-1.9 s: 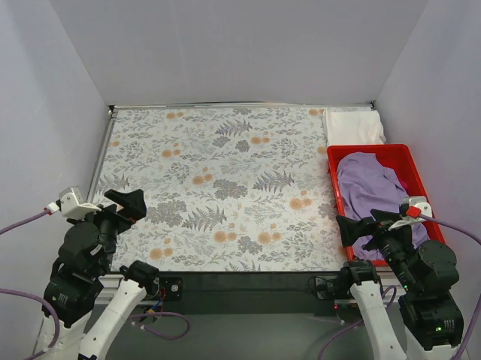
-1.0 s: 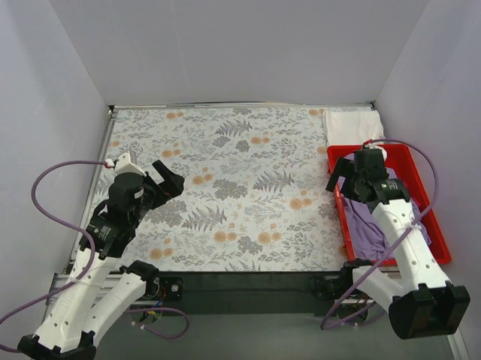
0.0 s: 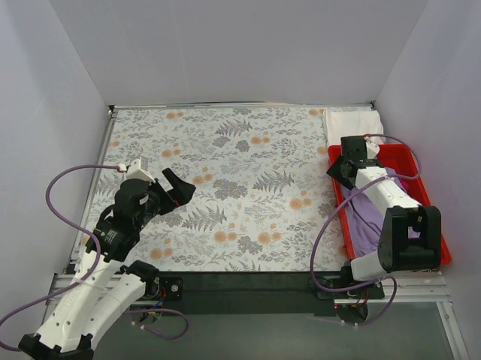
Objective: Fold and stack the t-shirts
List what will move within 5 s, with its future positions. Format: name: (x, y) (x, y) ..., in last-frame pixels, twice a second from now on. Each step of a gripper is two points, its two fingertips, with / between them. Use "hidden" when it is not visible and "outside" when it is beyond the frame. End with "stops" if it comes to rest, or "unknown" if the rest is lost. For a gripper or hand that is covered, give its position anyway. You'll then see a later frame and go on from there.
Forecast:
purple t-shirt: (378, 207) (377, 207) (377, 206) (315, 163) (226, 148) (198, 178) (207, 203) (202, 202) (197, 200) (197, 192) (203, 143)
robot's left gripper: (171, 196)/(195, 185) (173, 193)/(197, 182) (172, 193)/(196, 182) (171, 188)/(196, 177) (166, 186)/(191, 175) (165, 192)/(191, 180) (182, 199)/(207, 191) (188, 201)/(211, 193) (197, 173)/(200, 172) (189, 141)/(193, 140) (161, 69)/(165, 68)
robot's right gripper: (334, 175)/(344, 182) (345, 172)/(356, 180) (348, 181)/(349, 182) (308, 112)/(309, 112) (241, 76)/(242, 75) (287, 169)/(299, 169) (257, 200)/(269, 192) (249, 207)/(259, 198) (250, 214)/(261, 206) (266, 210)/(268, 209) (267, 146)/(268, 145)

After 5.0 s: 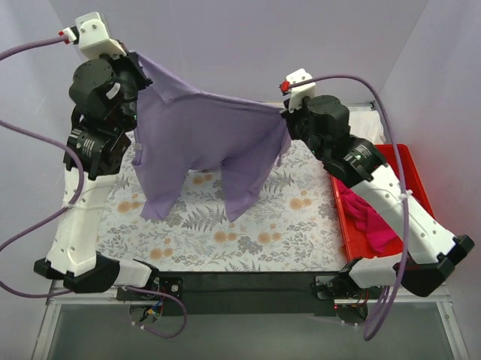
purple t-shirt: (203, 139) (224, 141) (245, 110) (242, 132) (237, 164) (240, 178) (240, 178) (241, 178) (223, 144) (188, 115) (176, 146)
robot's left gripper: (130, 54)/(135, 52) (127, 73)/(132, 72) (174, 32)/(178, 31) (141, 47)/(145, 46) (141, 174)/(145, 172) (142, 179)/(146, 177) (143, 179)/(146, 177) (143, 179)/(146, 177) (135, 89)/(139, 87) (44, 16)/(50, 13) outside
robot's right gripper: (289, 112)/(290, 111) (300, 120)/(301, 119) (320, 72)/(321, 71) (321, 91)/(322, 91) (271, 228)/(281, 216) (274, 240)/(285, 230) (273, 248)/(283, 238) (278, 240)/(279, 240) (291, 143)/(292, 142) (347, 96)/(348, 96) (334, 104)/(335, 102)

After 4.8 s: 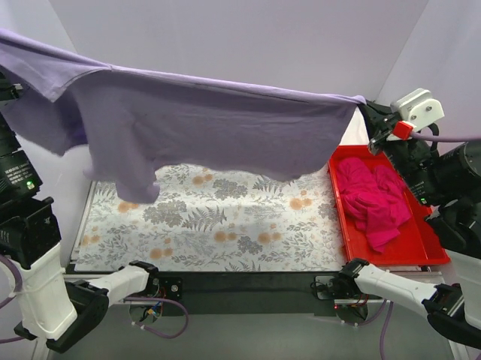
purple t-shirt: (165, 120) (192, 185) (224, 199) (225, 195) (227, 192) (225, 196) (223, 200) (220, 204) stops
robot's left gripper: outside (129, 35)/(134, 35) (179, 115)/(182, 115) (183, 99)/(186, 98) (184, 101)/(187, 101) (185, 117)/(187, 116) (174, 120)/(177, 118) (172, 158)/(174, 156) (171, 160)/(173, 157) (169, 176)/(171, 173) (157, 182)/(175, 168)
robot's right gripper: (356, 99)/(358, 97) (309, 119)/(310, 118) (311, 153)/(312, 152) (314, 141)/(315, 140) (314, 138)/(314, 137) (315, 140)/(316, 140) (316, 144)/(317, 144) (318, 161)/(319, 160) (316, 167)/(318, 166) (312, 183)/(319, 181) (302, 173)/(318, 168)

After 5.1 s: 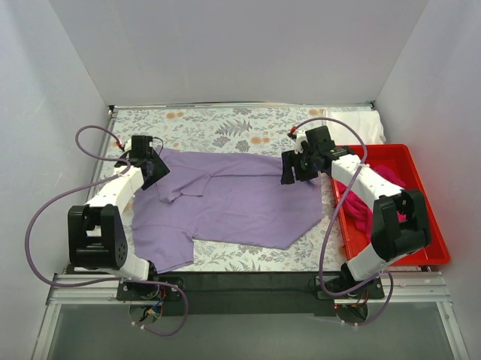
robot's left gripper: (152, 183)/(164, 174) (178, 190)/(191, 184) (196, 193)/(205, 192) (196, 193)/(205, 192) (199, 193)/(204, 193) (200, 193)/(203, 193) (206, 185)/(209, 185) (205, 191)/(216, 190) (157, 190)/(172, 177) (159, 195)/(172, 182) (164, 197)/(176, 184)
robot's right gripper: (282, 182)/(295, 178) (279, 198)/(291, 195) (279, 199)/(292, 196) (280, 202)/(293, 199) (281, 203)/(293, 200) (282, 202)/(294, 199) (283, 201)/(296, 198) (284, 202)/(297, 198) (285, 204)/(297, 200) stops

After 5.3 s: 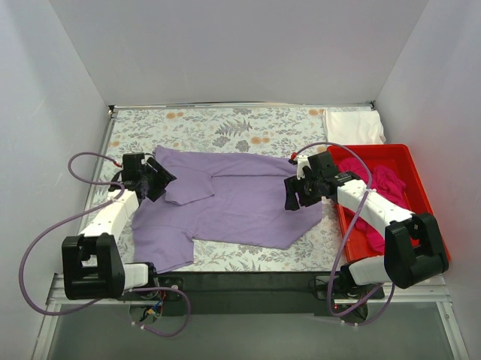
purple t-shirt: (220, 204) (220, 204) (220, 204) (220, 204) (217, 203) (210, 200) stops
robot's left gripper: (165, 190)/(175, 178) (153, 190)/(166, 178) (146, 156)/(158, 146) (152, 157)/(162, 148) (149, 156)/(151, 155) (129, 162)/(142, 152) (180, 154)/(198, 150) (188, 181)/(204, 179) (184, 193)/(197, 191) (182, 194)/(198, 191) (179, 182)/(199, 176)
robot's right gripper: (286, 207)/(298, 202) (287, 195)/(300, 191) (284, 188)/(297, 185) (283, 187)/(295, 185) (283, 180)/(295, 179) (288, 164)/(300, 161) (299, 151)/(308, 150) (295, 156)/(302, 156) (299, 152)/(300, 152) (299, 147)/(305, 147) (295, 156)/(303, 155)

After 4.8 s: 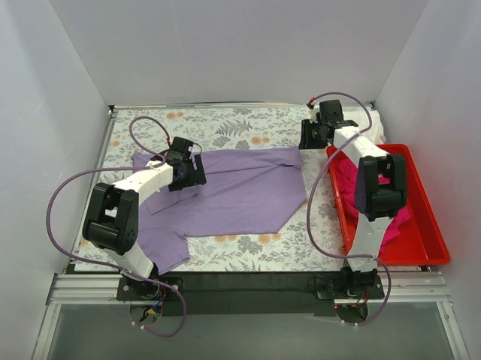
robot's left gripper: (182, 188)/(202, 183) (176, 181)/(195, 175) (173, 188)/(193, 182) (174, 191)/(194, 184) (177, 193)/(196, 187) (188, 193)/(207, 189) (187, 199)/(206, 195) stops
robot's right gripper: (299, 148)/(307, 147) (298, 190)/(306, 190) (291, 211)/(301, 213) (279, 195)/(285, 197) (262, 185)/(271, 186) (286, 212)/(296, 214) (287, 210)/(288, 211) (271, 194)/(275, 194) (262, 186)/(271, 187) (275, 200)/(286, 201) (272, 202)/(279, 203)

